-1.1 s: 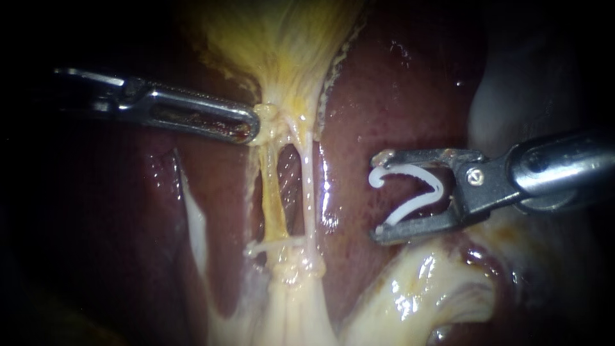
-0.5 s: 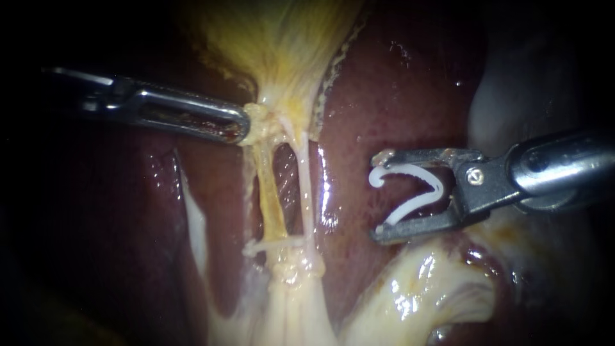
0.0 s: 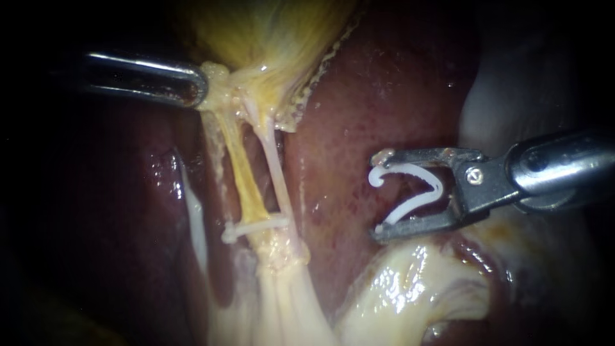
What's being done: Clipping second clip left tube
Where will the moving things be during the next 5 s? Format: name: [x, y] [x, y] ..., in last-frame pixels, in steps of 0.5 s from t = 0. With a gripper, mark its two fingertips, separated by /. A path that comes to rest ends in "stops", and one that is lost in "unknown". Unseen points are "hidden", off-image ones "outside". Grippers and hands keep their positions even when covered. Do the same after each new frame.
white surgical clip: [406, 193] [399, 193] [365, 197] [328, 212] [309, 213] [306, 218] [307, 205] [296, 202] [284, 204] [263, 226] [248, 240]
translucent surgical clip: [257, 228] [257, 228] [259, 228] [261, 230] [262, 230] [263, 230] [264, 230] [264, 231] [264, 234] [259, 243] [249, 255]
yellow cystic duct: [242, 171] [243, 171] [245, 173] [247, 175] [248, 176] [249, 177] [249, 177] [249, 177] [249, 179] [247, 183] [241, 188]
pale pink cystic artery: [278, 180] [278, 180] [280, 182] [283, 184] [283, 185] [284, 185] [289, 185] [289, 185] [288, 185] [286, 191] [285, 196]
left gripper: [208, 86]/[206, 91] [209, 86]/[207, 91] [213, 89]/[211, 95] [215, 93]/[214, 98] [216, 94]/[214, 100] [217, 95]/[215, 101] [218, 97]/[216, 103] [220, 99]/[218, 104] stops
right gripper: [372, 160]/[371, 235] [364, 160]/[362, 235] [333, 164]/[326, 237] [295, 183]/[287, 252] [278, 186]/[270, 252] [273, 196]/[271, 259] [278, 182]/[274, 244] [271, 178]/[260, 240] [259, 181]/[246, 241] [230, 206]/[230, 264] [216, 219]/[216, 281]

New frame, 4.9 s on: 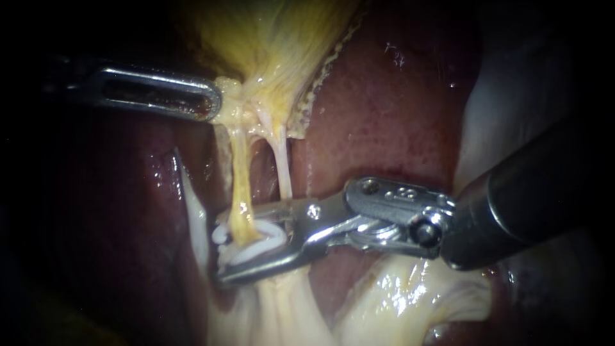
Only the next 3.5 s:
white surgical clip: [249, 240] [244, 241] [240, 241] [238, 242] [243, 246] [237, 245] [238, 247] [242, 251]
right gripper: [217, 218]/[217, 281] [210, 220]/[213, 280] [203, 222]/[209, 279] [198, 225]/[207, 280] [205, 230]/[211, 285] [196, 239]/[205, 273] [195, 246]/[200, 264] [200, 249]/[206, 269]

